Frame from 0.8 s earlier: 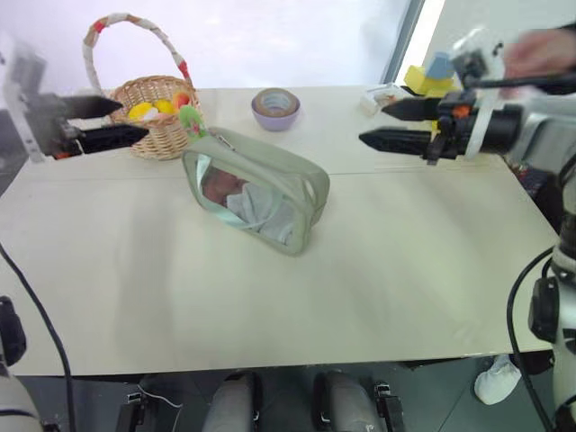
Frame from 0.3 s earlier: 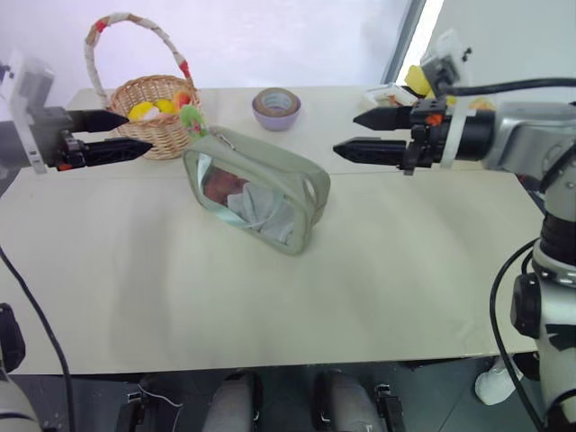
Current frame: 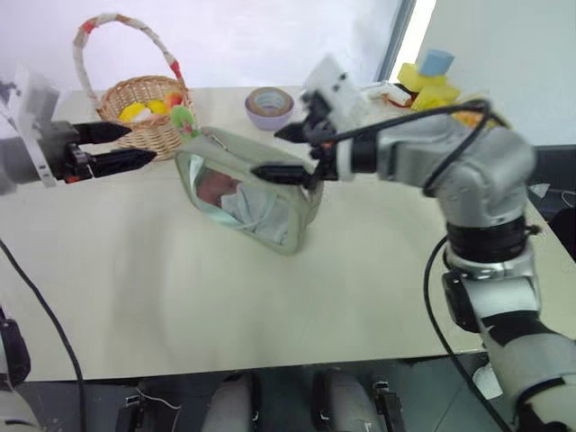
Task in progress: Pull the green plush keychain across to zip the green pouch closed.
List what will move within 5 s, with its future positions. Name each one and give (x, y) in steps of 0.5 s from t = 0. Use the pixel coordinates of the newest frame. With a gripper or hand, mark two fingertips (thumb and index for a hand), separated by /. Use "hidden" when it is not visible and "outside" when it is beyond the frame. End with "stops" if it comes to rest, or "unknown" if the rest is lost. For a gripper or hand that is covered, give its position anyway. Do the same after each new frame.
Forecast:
green plush keychain: (184, 123) (190, 122) (177, 142) (175, 147) (181, 146) (183, 147) (183, 147) (183, 148) (181, 151) (184, 143) (207, 146)
left gripper: (157, 154)/(132, 130) (164, 156)/(136, 131) (162, 150)/(133, 125) (160, 145)/(130, 121) (156, 140)/(126, 118) (166, 141)/(138, 122) (173, 140)/(145, 120) (169, 137)/(141, 115) (178, 154)/(155, 131) (182, 145)/(172, 134) (206, 144)/(200, 138)
right gripper: (250, 171)/(274, 134) (243, 187)/(256, 162) (258, 185)/(263, 174) (272, 180)/(272, 167) (288, 188)/(289, 167) (300, 205)/(301, 194) (300, 202)/(303, 190) (302, 199)/(308, 177) (301, 199)/(307, 189) (301, 198)/(307, 188) (300, 191)/(306, 181)
human hand: outside outside (572, 151)/(571, 147) outside outside (564, 176)/(558, 171) outside outside (556, 180)/(549, 174) outside outside

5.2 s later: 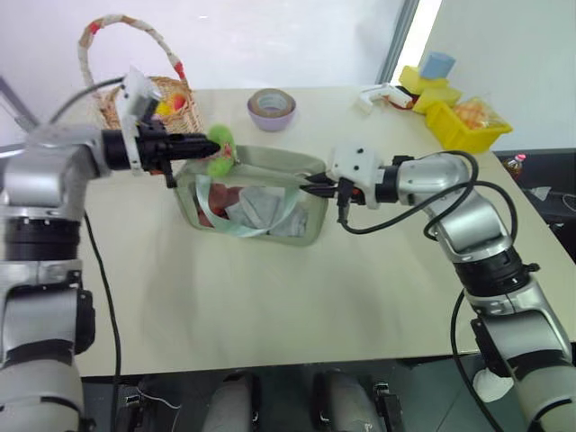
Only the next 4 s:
green pouch: (251, 193) (248, 193) (248, 193) (250, 193) (256, 193) (258, 192) (262, 191) (271, 186) (276, 186)
green plush keychain: (221, 150) (229, 148) (229, 148) (230, 148) (235, 149) (239, 145) (244, 138) (291, 114) (382, 145)
left gripper: (221, 148)/(214, 140) (196, 137)/(174, 103) (193, 200)/(173, 171) (186, 183)/(176, 177) (193, 186)/(183, 180) (193, 188)/(184, 182) (198, 186)/(188, 181) (207, 186)/(197, 180) (210, 190)/(200, 185)
right gripper: (299, 187)/(305, 177) (296, 187)/(302, 177) (296, 185)/(301, 176) (297, 185)/(302, 175) (248, 108)/(263, 86) (234, 157)/(251, 135) (242, 141)/(250, 134) (288, 119)/(296, 111) (376, 154)/(382, 146)
human hand: outside (546, 169)/(537, 165) (540, 170)/(531, 165) outside (573, 193)/(569, 186) (546, 174)/(538, 168) (570, 194)/(563, 188) outside (567, 189)/(561, 182)

